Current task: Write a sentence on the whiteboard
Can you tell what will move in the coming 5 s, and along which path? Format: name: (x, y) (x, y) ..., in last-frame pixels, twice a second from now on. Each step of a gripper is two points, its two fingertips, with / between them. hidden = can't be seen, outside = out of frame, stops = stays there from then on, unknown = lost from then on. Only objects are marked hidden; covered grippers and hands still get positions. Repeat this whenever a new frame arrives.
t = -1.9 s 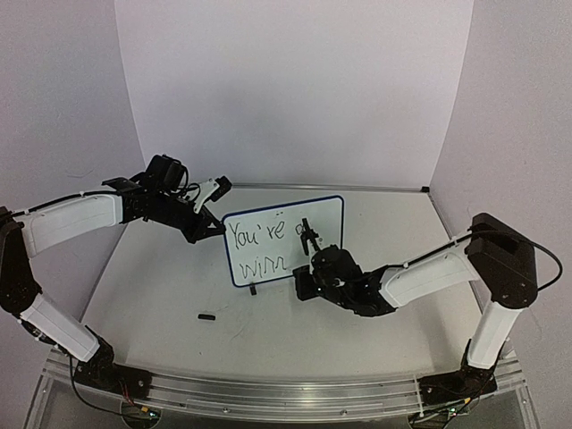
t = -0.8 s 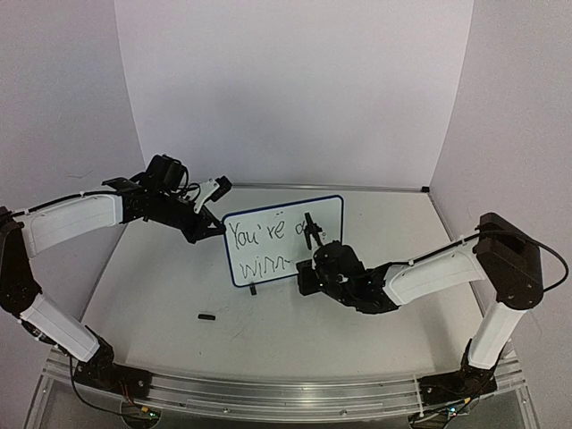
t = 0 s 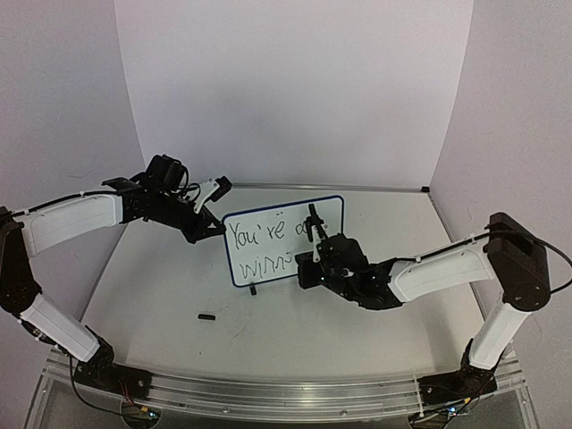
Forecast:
white marker: (299, 257) (295, 268) (300, 271) (303, 258) (302, 256) (306, 258) (304, 273) (305, 266) (306, 262) (306, 261) (316, 258)
right gripper: (295, 257)/(298, 254) (292, 268)/(294, 265) (296, 271)/(299, 267) (299, 258)/(302, 255) (299, 256)/(301, 252) (302, 258)/(305, 254) (300, 273)/(303, 269) (301, 266)/(304, 263) (303, 262)/(305, 259) (304, 261)/(306, 258) (313, 259)/(315, 255)

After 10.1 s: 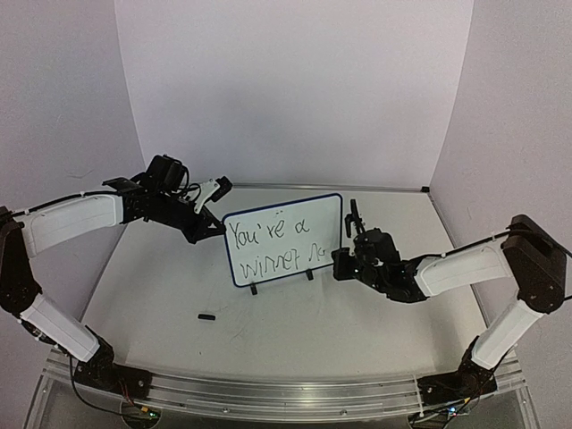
white marker: (335, 254) (333, 253) (335, 248) (335, 252) (337, 255) (339, 259) (340, 251) (340, 255) (341, 257) (345, 248) (348, 246)
right gripper: (331, 255)/(333, 251) (328, 254)/(330, 250) (331, 248)/(333, 245) (332, 252)/(333, 249) (333, 255)/(335, 251) (335, 259)/(338, 256) (336, 251)/(339, 247) (337, 255)/(339, 252) (339, 257)/(341, 254) (341, 248)/(344, 245) (344, 246)/(347, 242)

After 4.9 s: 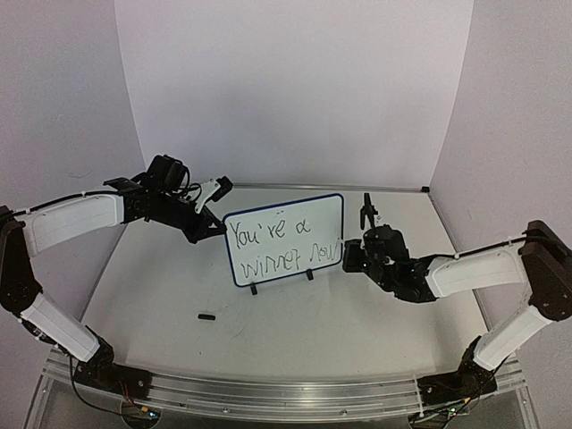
white marker: (348, 244) (349, 256) (347, 258) (346, 259) (348, 258) (357, 252) (368, 251) (370, 252) (366, 254) (357, 255) (350, 261)
left gripper: (226, 231)/(225, 227) (226, 231)/(225, 227) (226, 231)/(225, 227) (226, 231)/(225, 227) (226, 231)/(225, 227) (226, 231)/(225, 227) (225, 232)/(224, 228) (220, 234)/(220, 230) (210, 240)/(211, 235) (197, 251)/(197, 247) (207, 287)/(207, 284)
right gripper: (344, 244)/(347, 240) (345, 256)/(348, 253) (344, 258)/(347, 254) (343, 259)/(345, 256) (345, 258)/(347, 255) (354, 252)/(356, 248) (364, 251)/(366, 247) (366, 252)/(369, 249) (362, 254)/(364, 250) (352, 256)/(354, 252) (345, 262)/(346, 259)

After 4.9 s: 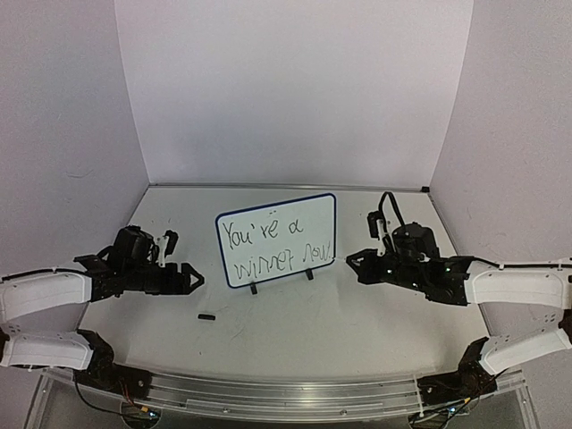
white marker: (350, 261) (348, 263) (346, 264) (345, 267) (346, 269) (348, 269) (349, 269) (349, 269) (329, 282) (310, 299) (298, 302)
black marker cap: (206, 317) hidden hidden hidden hidden hidden hidden hidden (235, 323) (245, 324) (255, 324)
left gripper: (204, 282)/(204, 279) (214, 301)/(214, 298) (224, 320)/(224, 317) (221, 328)/(222, 324) (215, 327)/(221, 318) (210, 324)/(219, 315) (206, 321)/(215, 315) (208, 320)/(212, 315) (225, 326)/(224, 321) (242, 330)/(240, 325) (251, 330)/(248, 325)
right gripper: (346, 262)/(347, 258) (344, 263)/(344, 260) (341, 265)/(342, 261) (341, 268)/(341, 264) (342, 270)/(343, 266) (343, 270)/(344, 266) (344, 271)/(345, 266) (344, 271)/(345, 266) (326, 283)/(325, 278) (308, 300)/(306, 295) (297, 303)/(294, 299)

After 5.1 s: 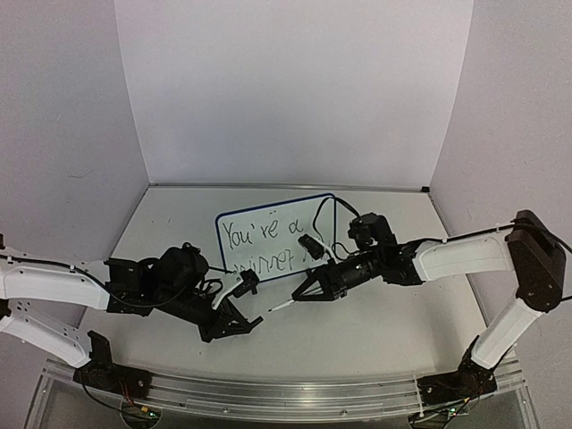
white marker: (295, 299) (293, 301) (290, 304) (287, 306) (283, 309) (279, 313) (280, 317) (281, 318) (282, 319) (293, 301) (327, 291)
black marker cap: (256, 323) (256, 323) (256, 323) (256, 323) (256, 323) (256, 327) (261, 329) (263, 330) (265, 331) (274, 310) (311, 297)
left gripper: (252, 329)/(249, 324) (252, 329)/(249, 324) (252, 329)/(249, 324) (252, 329)/(249, 324) (252, 330)/(249, 324) (253, 333)/(250, 328) (257, 335)/(254, 330) (259, 336)/(257, 331) (262, 337)/(259, 332) (264, 317)/(264, 310) (223, 297)/(223, 293)
right gripper: (294, 300)/(291, 296) (291, 303)/(289, 298) (288, 305)/(285, 300) (285, 307)/(283, 303) (281, 311)/(278, 306) (278, 314)/(275, 310) (279, 319)/(275, 314) (280, 320)/(276, 315) (281, 321)/(277, 316) (291, 303)/(288, 298) (325, 293)/(323, 288)

